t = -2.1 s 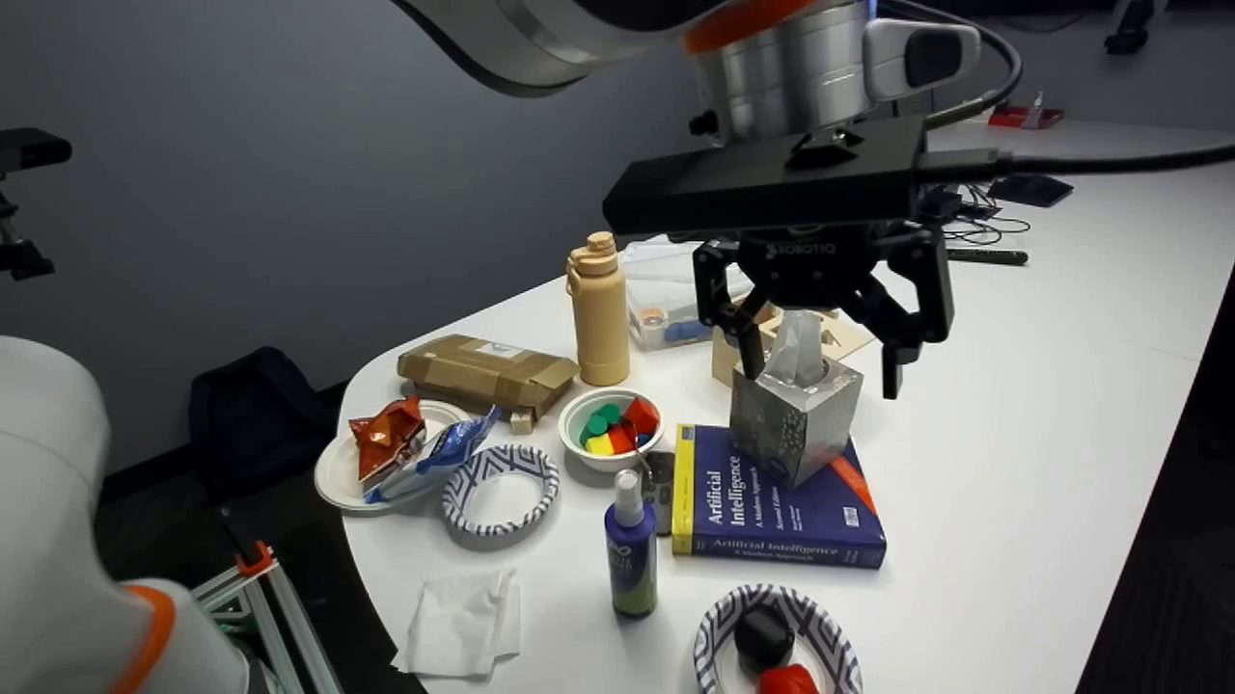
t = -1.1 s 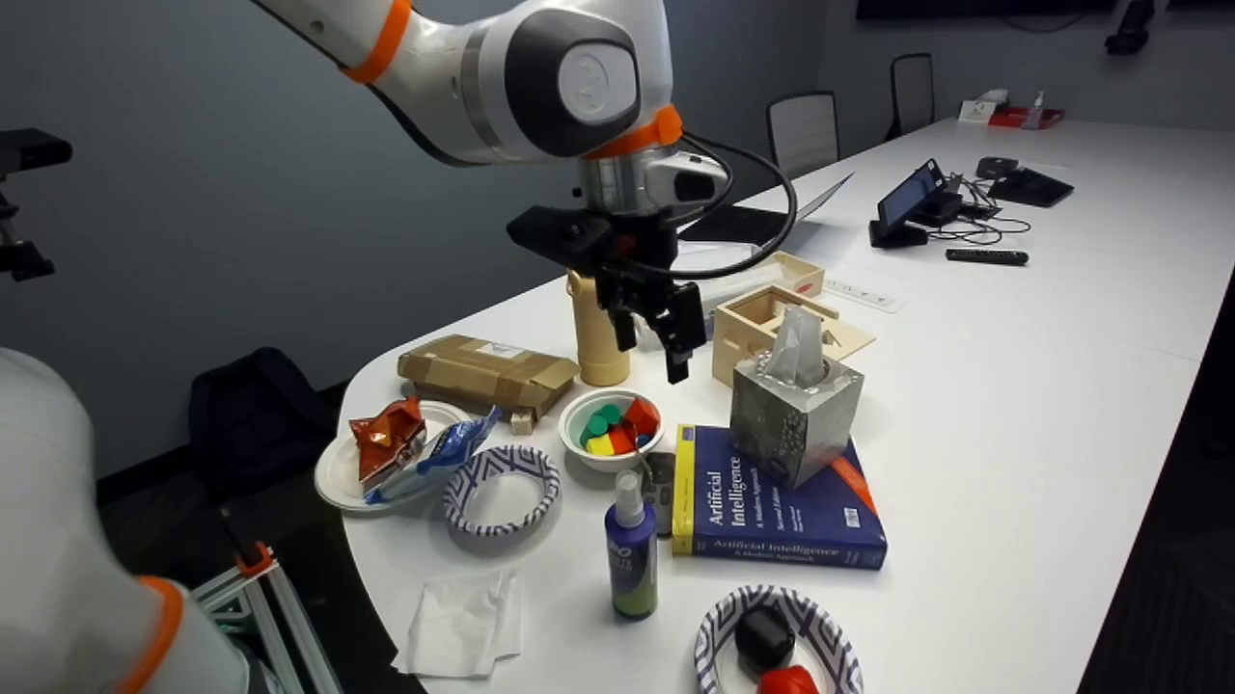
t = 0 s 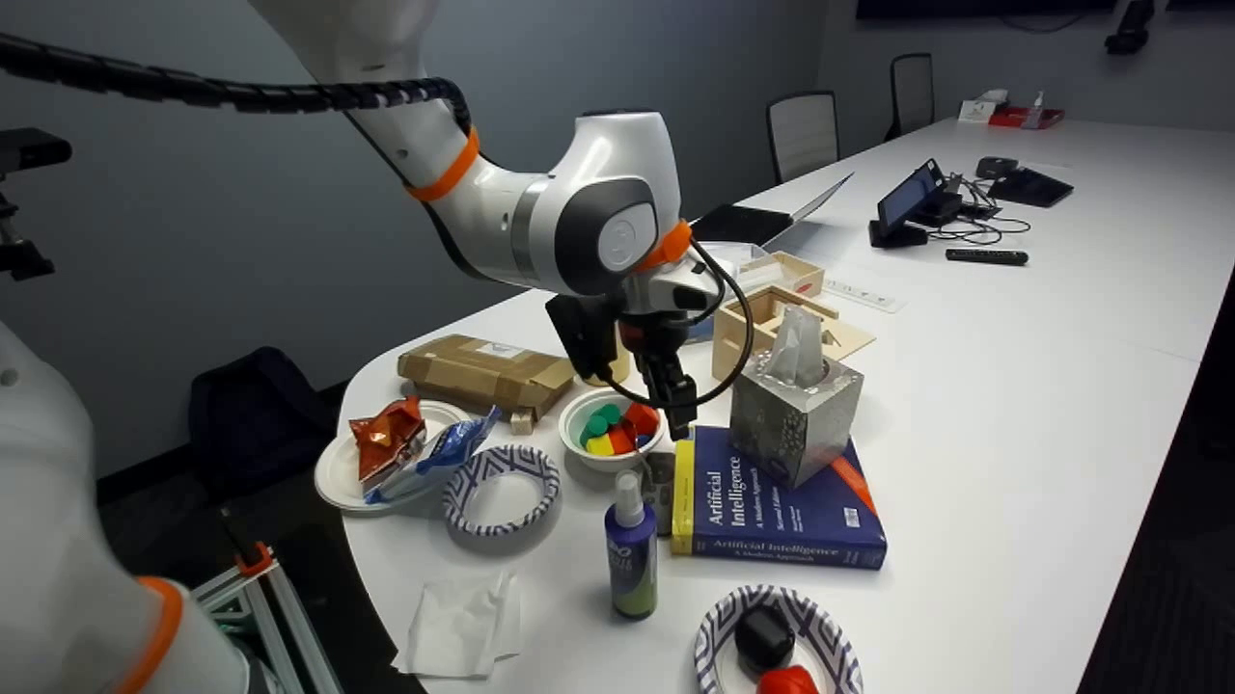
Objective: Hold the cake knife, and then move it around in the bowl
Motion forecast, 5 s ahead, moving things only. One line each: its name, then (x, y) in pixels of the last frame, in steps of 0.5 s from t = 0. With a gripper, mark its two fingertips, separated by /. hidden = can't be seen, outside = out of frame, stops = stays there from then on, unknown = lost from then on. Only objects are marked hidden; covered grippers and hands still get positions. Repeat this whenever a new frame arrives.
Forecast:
gripper: (679, 436)/(659, 407) (653, 458)/(650, 453) (646, 469)/(646, 468) (640, 471)/(640, 471) (651, 475)/(651, 475) (655, 471)/(655, 470) (650, 474)/(650, 474) stops

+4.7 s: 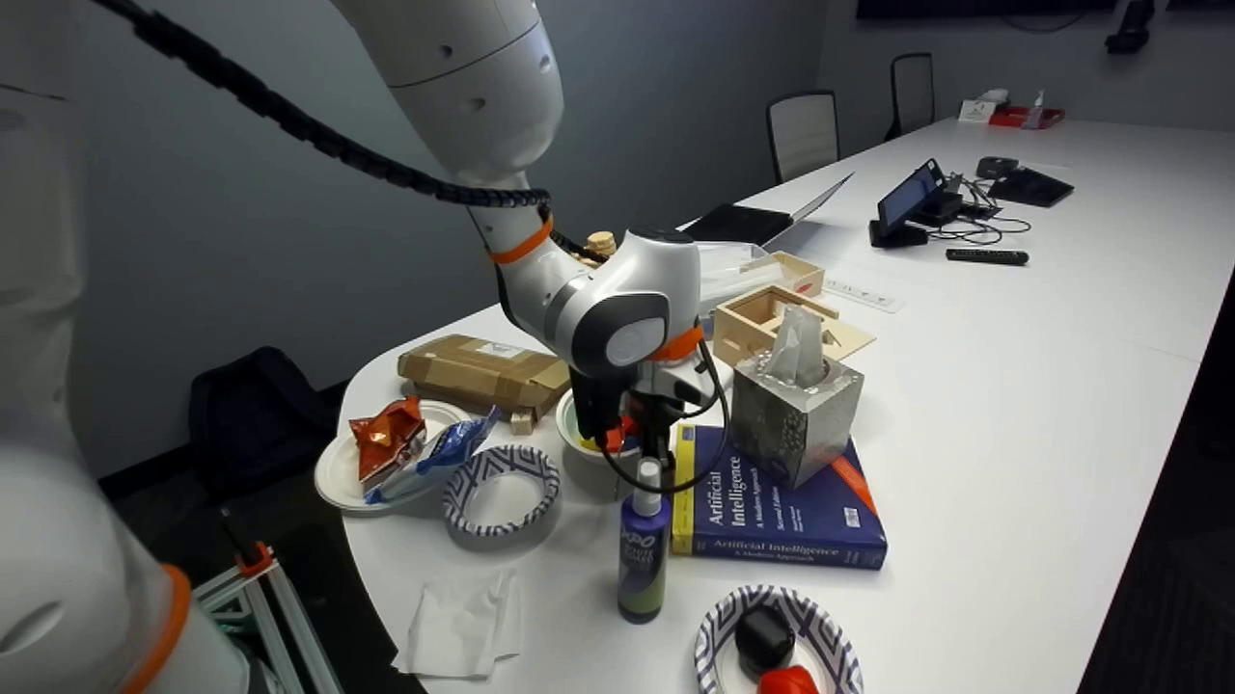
gripper: (650, 482)/(650, 481) (651, 478)/(651, 478) (672, 448)/(672, 448) (677, 435)/(666, 413) (672, 416)/(633, 379) (658, 446)/(604, 409) (644, 479)/(587, 440) (630, 493)/(572, 455) (618, 494)/(575, 466) (606, 483)/(596, 477) (602, 477)/(600, 476)

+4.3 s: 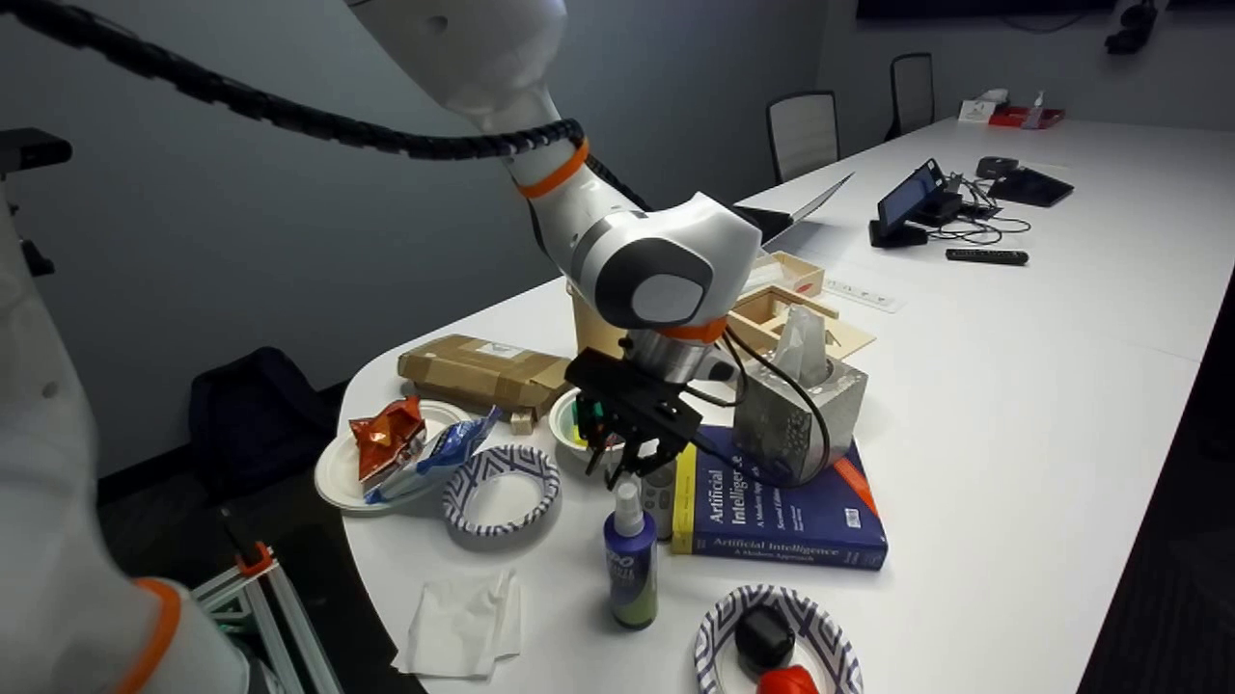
metal cake knife: (612, 453) (607, 443) (602, 432) (598, 423) (597, 419) (596, 415) (596, 414) (598, 414) (602, 415) stops
white bowl of colored blocks: (600, 422) (605, 419) (610, 415) (614, 412) (616, 412) (617, 411) (617, 415) (621, 418) (627, 418) stops
gripper: (611, 487)/(590, 473) (602, 479)/(599, 478) (602, 461)/(600, 459) (586, 448)/(584, 447) (594, 445)/(592, 444) (593, 437)/(591, 436) (588, 436)/(585, 435) (598, 436)/(596, 435) (594, 432)/(592, 431) (593, 436)/(591, 435) (605, 432)/(603, 431)

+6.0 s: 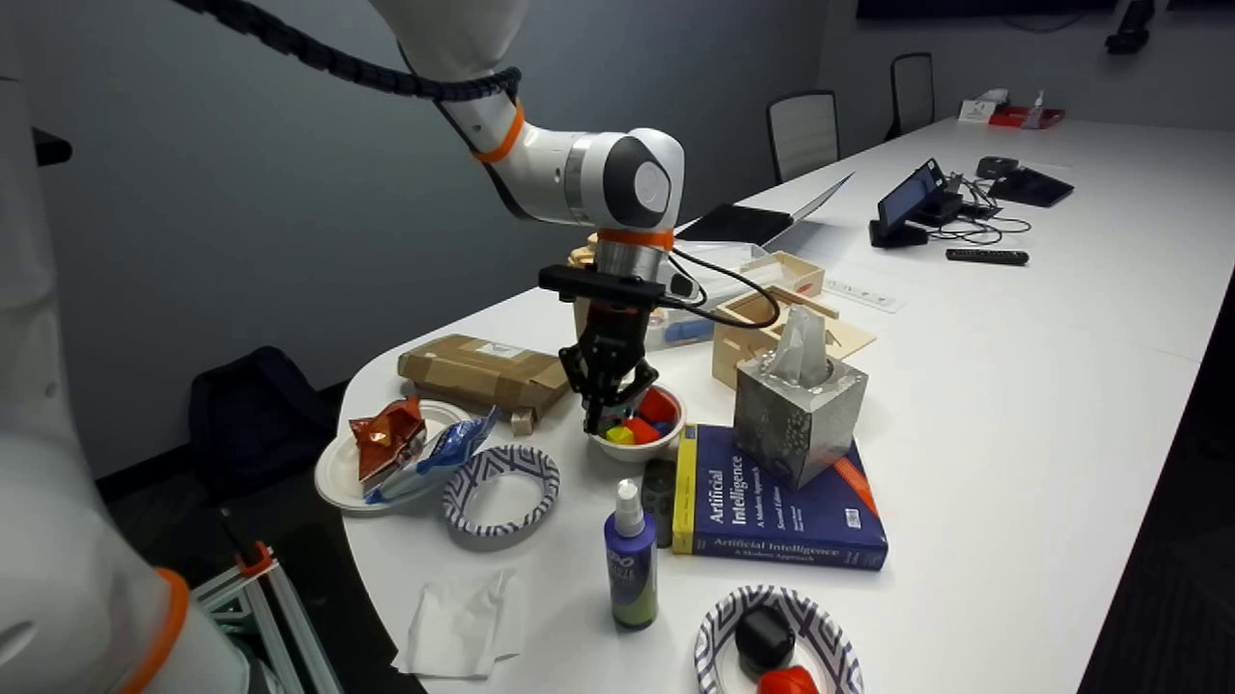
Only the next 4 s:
gripper: (596, 434)/(594, 434) (599, 431)/(596, 431) (594, 429)/(591, 428) (598, 435)/(595, 435) (592, 438)/(590, 438) (597, 444)/(594, 443) (620, 450)/(586, 434) (641, 435)/(584, 411) (676, 366)/(620, 342)

